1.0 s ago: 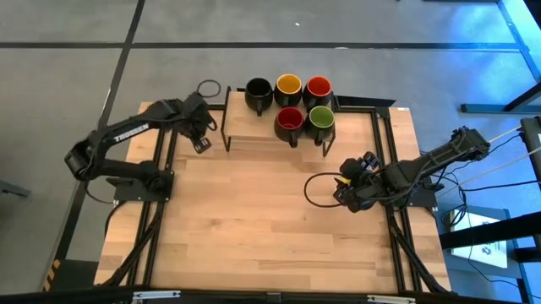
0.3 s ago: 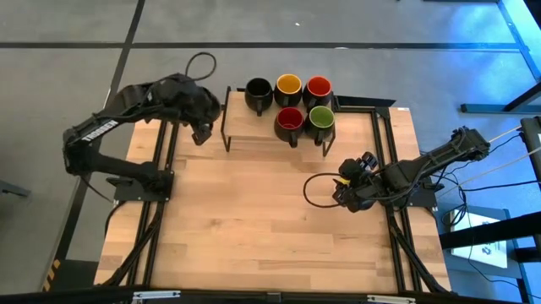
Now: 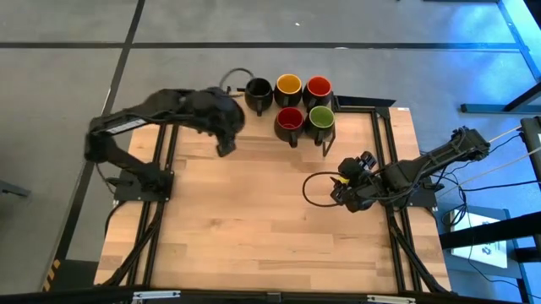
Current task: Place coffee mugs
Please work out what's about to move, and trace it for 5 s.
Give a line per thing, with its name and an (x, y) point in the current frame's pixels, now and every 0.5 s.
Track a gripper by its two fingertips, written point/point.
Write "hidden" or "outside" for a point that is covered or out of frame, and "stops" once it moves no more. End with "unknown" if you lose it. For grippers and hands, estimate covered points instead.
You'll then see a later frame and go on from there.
black mug with dark green interior: (229, 118) (255, 117) (258, 116) (259, 115) (259, 116) (259, 118) stops
robot's left gripper: (235, 130)/(235, 130) (256, 138)/(256, 138) (253, 136)/(253, 136) (258, 136)/(259, 136) (262, 134)/(262, 135) (264, 133)/(265, 134) (266, 130)/(267, 133) (265, 127)/(267, 132) (266, 128)/(267, 132) (256, 134)/(256, 138) (226, 147)/(226, 148)
robot's right gripper: (331, 177)/(341, 165) (331, 178)/(341, 166) (331, 178)/(341, 166) (331, 178)/(341, 166) (331, 179)/(341, 167) (329, 179)/(340, 167) (329, 181)/(339, 169) (329, 181)/(339, 169) (330, 181)/(340, 169) (316, 180)/(322, 167) (319, 168)/(319, 168)

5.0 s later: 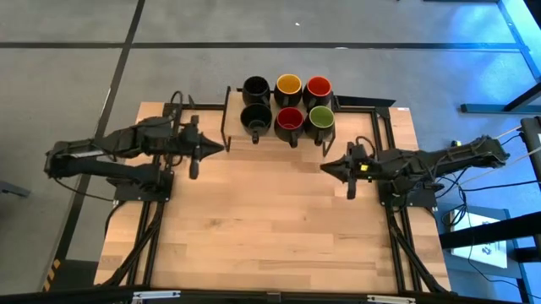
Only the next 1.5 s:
robot's left gripper: (226, 147)/(226, 148) (225, 155)/(225, 155) (218, 156)/(218, 156) (215, 160)/(215, 160)
robot's right gripper: (319, 168)/(319, 168) (331, 163)/(331, 162) (342, 161)/(342, 159) (344, 169)/(344, 167)

